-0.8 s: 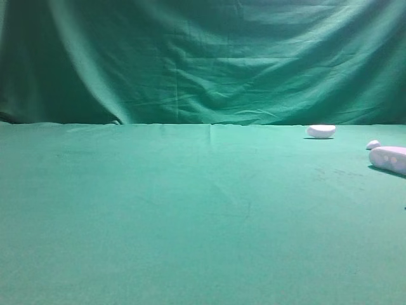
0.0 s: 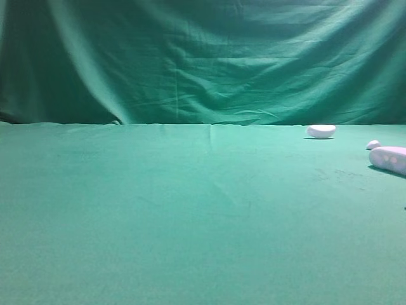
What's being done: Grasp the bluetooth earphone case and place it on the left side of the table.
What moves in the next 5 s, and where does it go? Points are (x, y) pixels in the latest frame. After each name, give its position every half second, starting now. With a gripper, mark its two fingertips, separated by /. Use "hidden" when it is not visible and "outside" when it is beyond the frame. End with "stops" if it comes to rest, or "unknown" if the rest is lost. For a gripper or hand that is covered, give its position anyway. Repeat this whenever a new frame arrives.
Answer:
white bluetooth earphone case: (393, 160) (393, 160) (393, 160) (393, 160) (393, 160) (392, 159) (364, 119) (336, 79) (257, 92) (166, 119) (76, 147)
black robot gripper: outside outside outside outside outside (381, 142)/(389, 145) (346, 112)/(368, 111) (311, 82)/(347, 77) (228, 96)/(279, 90) (133, 121)/(199, 115) (38, 145)/(118, 141)

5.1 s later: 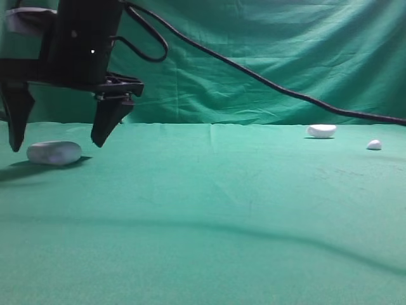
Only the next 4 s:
black robot gripper: (15, 151)/(99, 147) (95, 10)/(109, 13) outside outside outside outside outside outside outside

